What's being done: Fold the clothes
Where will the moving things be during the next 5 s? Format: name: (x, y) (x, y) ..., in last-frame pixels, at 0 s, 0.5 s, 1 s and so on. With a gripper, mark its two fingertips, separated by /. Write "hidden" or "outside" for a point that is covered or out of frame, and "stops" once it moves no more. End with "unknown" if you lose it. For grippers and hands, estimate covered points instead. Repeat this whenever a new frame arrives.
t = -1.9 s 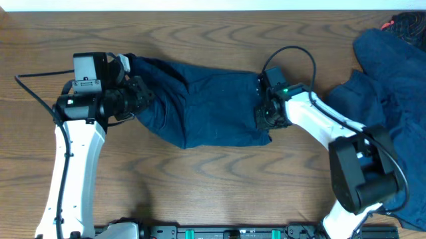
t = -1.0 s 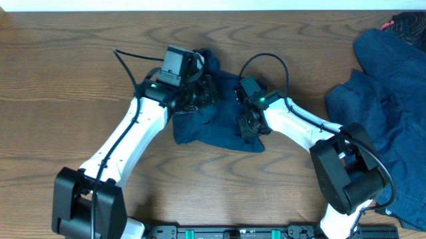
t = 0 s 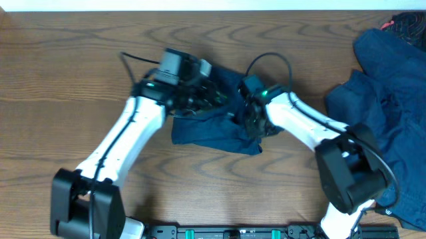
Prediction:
dark blue shorts: (216, 112) (217, 111) (217, 110) (217, 110) (217, 110) (220, 112) (193, 106) (136, 97) (118, 106) stops
robot's left gripper: (217, 103)/(228, 100) (177, 102)/(188, 97) (171, 123)/(183, 119) (170, 103)/(188, 97) (168, 97)/(188, 92) (191, 106)/(195, 105) (178, 101)/(179, 100) (80, 124)/(90, 110) (88, 122)/(98, 106) (159, 102)/(160, 102) (163, 116)/(163, 116)
robot's right gripper: (258, 133)/(266, 132) (239, 91)/(250, 89) (243, 138)/(252, 136) (249, 134)/(260, 131) (255, 134)/(266, 132) stops

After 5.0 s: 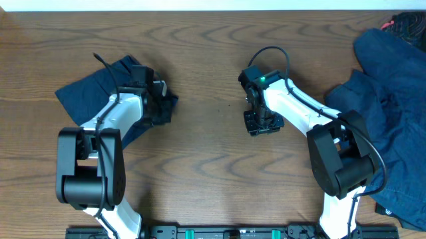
dark blue shorts: (118, 106) (80, 100) (75, 100) stops
robot's left gripper: (163, 116)/(163, 116) (119, 92)/(120, 92) (107, 90)/(119, 86) (144, 87)/(172, 85) (158, 121)/(189, 125) (133, 118)/(171, 122) (117, 138)/(157, 142) stops
robot's right gripper: (257, 134)/(268, 133) (254, 135)/(266, 134) (254, 135)/(266, 133) (257, 114)/(270, 116) (280, 95)/(311, 102) (312, 83)/(351, 91) (328, 129)/(368, 139) (327, 147)/(367, 156) (328, 149)/(368, 159) (317, 139)/(357, 139) (309, 130)/(348, 127)

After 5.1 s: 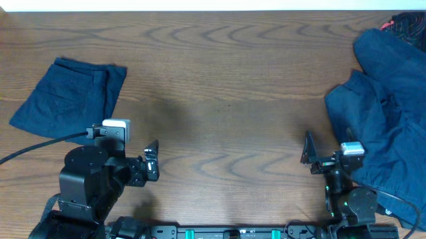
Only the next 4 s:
robot's left gripper: (117, 138)/(157, 142) (117, 138)/(157, 142) (117, 138)/(157, 142) (116, 139)/(157, 142) (106, 158)/(145, 156) (114, 136)/(150, 134) stops

